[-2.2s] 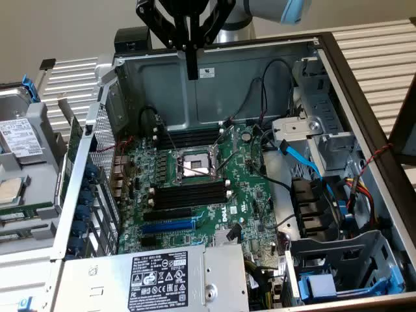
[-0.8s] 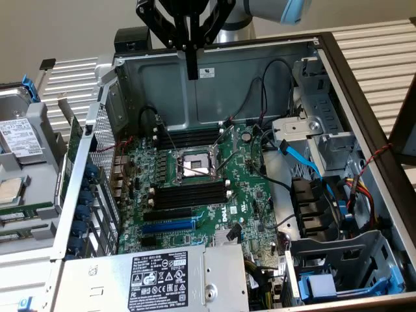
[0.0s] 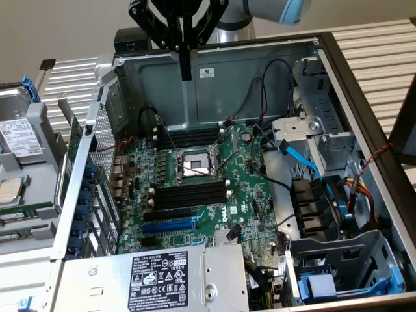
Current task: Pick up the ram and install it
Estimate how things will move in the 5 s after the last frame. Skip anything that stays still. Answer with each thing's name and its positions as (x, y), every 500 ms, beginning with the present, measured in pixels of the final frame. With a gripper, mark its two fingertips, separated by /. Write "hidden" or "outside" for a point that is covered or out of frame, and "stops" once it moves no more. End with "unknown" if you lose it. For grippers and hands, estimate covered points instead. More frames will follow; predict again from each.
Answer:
black robot gripper: (185, 81)/(189, 80) (177, 82)/(181, 82) (167, 84)/(172, 84) (156, 87)/(161, 87) (144, 91)/(149, 90) (129, 95)/(134, 94) (113, 99)/(117, 98) (96, 103)/(101, 102) (80, 107)/(85, 106) (63, 111)/(68, 110) (48, 115)/(53, 114)

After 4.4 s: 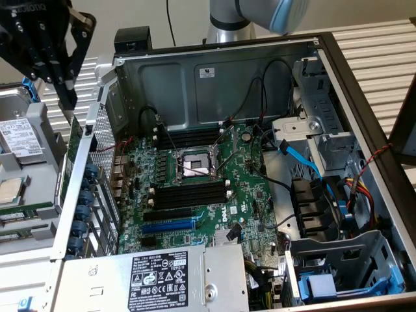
black robot gripper: (66, 110)/(72, 109) (51, 114)/(56, 113) (36, 118)/(40, 117) (21, 122)/(24, 121) (6, 126)/(8, 125) outside outside outside outside outside outside

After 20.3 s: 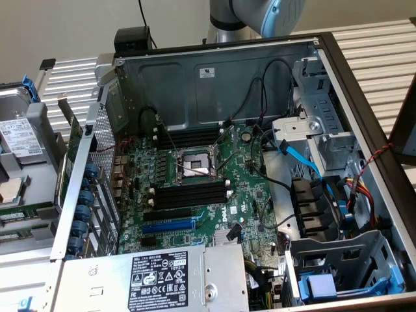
black robot gripper: (0, 221)/(2, 201) (3, 222)/(7, 202) (6, 222)/(11, 202) (10, 223)/(16, 203) (13, 223)/(21, 204) (16, 229)/(24, 209) (20, 236)/(26, 215) (21, 237)/(27, 217) (22, 238)/(28, 219) (24, 238)/(28, 223) (26, 238)/(29, 226)

